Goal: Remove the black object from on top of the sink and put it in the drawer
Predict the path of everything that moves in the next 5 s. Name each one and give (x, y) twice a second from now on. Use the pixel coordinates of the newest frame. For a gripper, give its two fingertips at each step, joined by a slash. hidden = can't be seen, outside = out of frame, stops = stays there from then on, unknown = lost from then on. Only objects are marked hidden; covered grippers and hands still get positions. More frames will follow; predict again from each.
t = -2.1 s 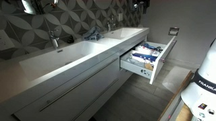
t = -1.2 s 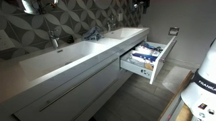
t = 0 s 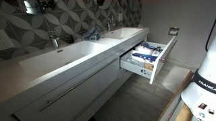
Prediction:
gripper: (96, 10)/(88, 4) (91, 15)/(82, 9) (87, 17)/(77, 11) (87, 16)/(77, 11) (84, 17)/(74, 12) (79, 25)/(70, 22) (78, 33)/(69, 30) (75, 35)/(67, 32) (75, 36)/(66, 33) (71, 36)/(67, 34) (69, 35)/(69, 35)

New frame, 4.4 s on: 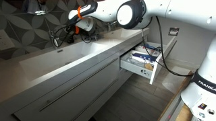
black coiled object: (71, 40) (71, 37) (72, 35) (81, 31) (95, 25) (106, 20) (115, 18) (118, 18) (123, 20) (134, 23) (140, 32)
gripper: (72, 36)/(67, 34) (69, 35)/(69, 35) (69, 33)/(68, 32) (81, 26)/(81, 26) (95, 21)/(94, 21) (105, 15)/(105, 15) (116, 13)/(116, 13) (118, 14)/(117, 14) (118, 14)/(117, 14) (131, 17)/(130, 18) (141, 28)/(140, 28)

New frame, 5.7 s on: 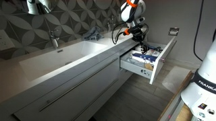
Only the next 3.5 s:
black coiled object: (144, 49) (144, 53) (143, 55) (144, 58) (143, 62) stops
gripper: (143, 45)/(142, 45) (142, 48)/(141, 48) (142, 51)/(142, 51) (143, 53)/(142, 53) (144, 53)/(140, 53) (147, 43)/(140, 44) (149, 32)/(139, 35) (145, 24)/(135, 27)

